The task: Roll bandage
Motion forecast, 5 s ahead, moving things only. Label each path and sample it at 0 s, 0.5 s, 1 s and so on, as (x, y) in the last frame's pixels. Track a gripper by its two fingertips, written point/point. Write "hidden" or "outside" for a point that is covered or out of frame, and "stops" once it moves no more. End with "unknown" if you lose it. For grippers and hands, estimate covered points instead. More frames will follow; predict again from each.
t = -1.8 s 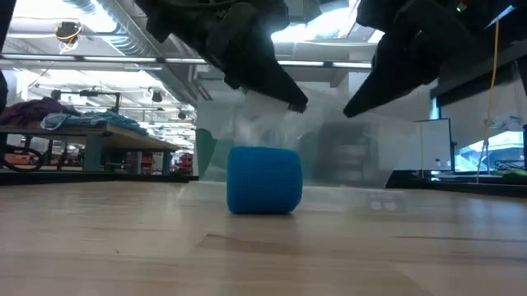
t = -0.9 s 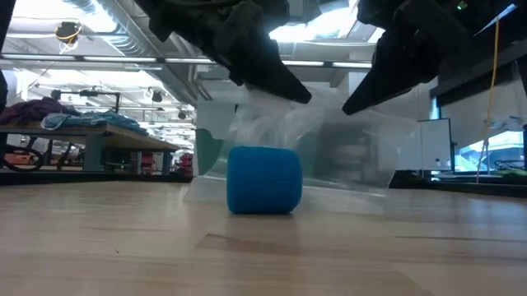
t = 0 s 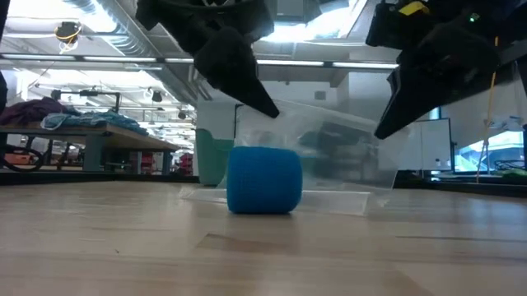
clear plastic zip bag: (304, 156) (284, 141) (273, 118) (267, 113) (269, 128) (272, 144) (267, 143) stops
robot's left gripper: (276, 114)/(276, 114) (279, 74)/(278, 71) (302, 9)/(304, 3) (273, 80)/(274, 75) (290, 83)/(290, 72) (297, 116)/(299, 110) (300, 112)/(303, 106) (299, 112)/(301, 106) (301, 116)/(303, 111) (307, 111)/(310, 105) (307, 116)/(309, 111)
robot's right gripper: (379, 138)/(379, 138) (356, 118)/(357, 117) (335, 65)/(335, 61) (342, 98)/(340, 96) (344, 142)/(342, 139) (338, 138)/(336, 136) stops

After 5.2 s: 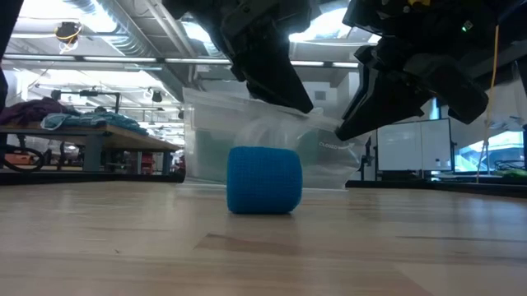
clear plastic zip bag: (268, 144) (276, 145) (273, 144) (269, 143) (267, 143) (266, 143) (268, 144) (273, 145) (264, 141) (260, 137) (269, 123)
robot's left gripper: (307, 117)/(309, 112) (305, 118)/(308, 114) (307, 114)/(309, 111) (312, 103)/(314, 99) (307, 112)/(308, 108) (306, 112)/(308, 108) (303, 114)/(304, 111) (297, 118)/(298, 118) (279, 134)/(276, 132) (253, 154)/(252, 155) (275, 99)/(275, 99)
robot's right gripper: (338, 138)/(337, 135) (338, 138)/(337, 135) (338, 138)/(337, 135) (338, 138)/(337, 135) (338, 138)/(337, 135) (338, 138)/(337, 135) (338, 138)/(337, 135) (337, 137)/(336, 135) (334, 134)/(333, 132) (316, 125)/(316, 123) outside/(385, 14)

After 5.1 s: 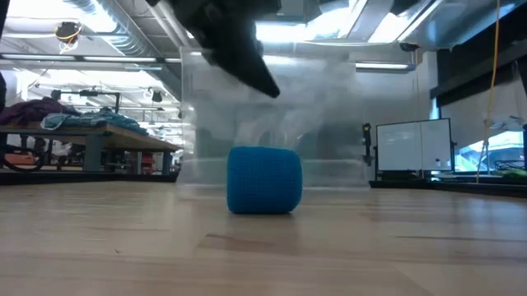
clear plastic zip bag: (272, 120) (276, 116) (277, 118) (278, 120) (281, 120) (282, 123) (282, 124) (287, 126) (301, 129) (314, 133) (310, 131)
robot's left gripper: (277, 96)/(277, 96) (281, 80)/(280, 80) (279, 81)/(279, 81) (302, 39)/(300, 28) (338, 51)/(341, 42) (334, 57)/(335, 52) (335, 56)/(336, 53) (337, 53)/(337, 51) (319, 71)/(319, 71) (228, 133)/(226, 133) (201, 140)/(197, 140)
robot's right gripper: (397, 7)/(390, 18) (356, 39)/(353, 58) (350, 52)/(350, 53) (347, 54)/(347, 54) stops

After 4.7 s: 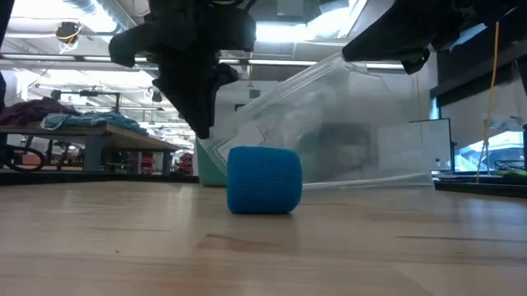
clear plastic zip bag: (319, 134) (304, 128) (294, 125) (293, 126) (294, 126) (296, 126) (301, 126) (290, 129) (270, 134) (268, 133) (258, 136)
robot's left gripper: (206, 139)/(204, 139) (195, 120)/(185, 119) (275, 34)/(270, 25) (286, 67)/(283, 62) (289, 68)/(287, 63) (287, 72)/(284, 68) (276, 99)/(271, 97) (260, 108)/(260, 108) (254, 101)/(254, 101) (258, 97)/(258, 97) (259, 96)/(259, 96)
robot's right gripper: (344, 55)/(344, 55) (345, 53)/(345, 53) (344, 57)/(344, 57) (343, 57)/(343, 57) (343, 57)/(343, 57) (343, 57)/(343, 58) (343, 56)/(343, 56) outside (279, 4)/(279, 7) (273, 82)/(274, 77) (269, 113)/(269, 107)

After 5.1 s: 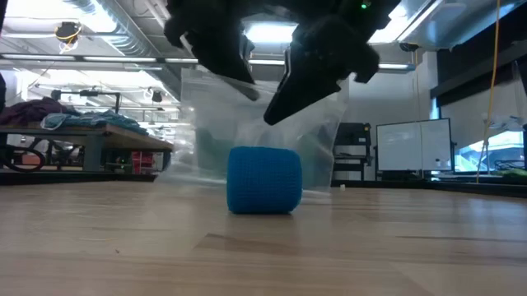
blue bandage roll: (264, 180) (264, 180) (264, 180) (264, 180) (264, 180) (264, 180) (264, 180) (264, 180) (249, 173) (256, 88) (278, 122)
clear plastic zip bag: (256, 136) (256, 131) (260, 142) (251, 152) (262, 155) (267, 157) (268, 159) (268, 159) (268, 159) (268, 159) (264, 158)
robot's left gripper: (258, 99)/(257, 99) (265, 77)/(265, 77) (245, 120)/(245, 120) (282, 113)/(282, 113) (276, 119)/(276, 119) (268, 127)/(268, 127) (264, 130)/(264, 130) stops
robot's right gripper: (269, 122)/(269, 119) (275, 128)/(275, 127) (290, 163)/(290, 163) (266, 144)/(267, 144) (278, 163)/(278, 163) (273, 162)/(278, 159) (267, 94)/(268, 112) (264, 157)/(265, 157) (260, 184)/(262, 175) (266, 99)/(270, 104) (283, 138)/(289, 133)

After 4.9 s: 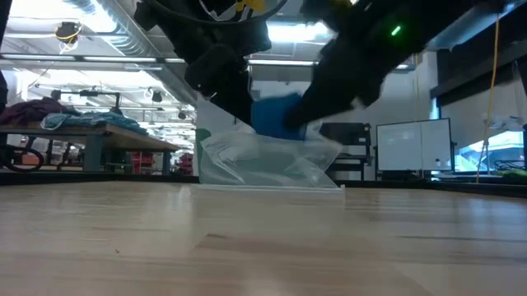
blue bandage roll: (278, 118) (277, 141) (278, 136) (280, 146) (263, 129) (207, 21) hidden hidden hidden hidden (270, 145)
clear plastic zip bag: (268, 159) (247, 154) (249, 154) (241, 150) (254, 140) (217, 86) (203, 35) (213, 21) (222, 8) (255, 81) (278, 130)
robot's left gripper: (264, 129)/(264, 129) (265, 124)/(265, 124) (262, 124)/(262, 124) (263, 120)/(263, 120) (258, 103)/(258, 103) (209, 9)/(209, 8) outside outside outside outside (173, 42)/(165, 33)
robot's right gripper: (286, 124)/(292, 119) (273, 146)/(290, 144) (281, 143)/(303, 147) (284, 139)/(306, 141) (304, 47)/(310, 68) (349, 8)/(344, 29) outside outside outside (289, 2)/(289, 2) (299, 93)/(299, 93)

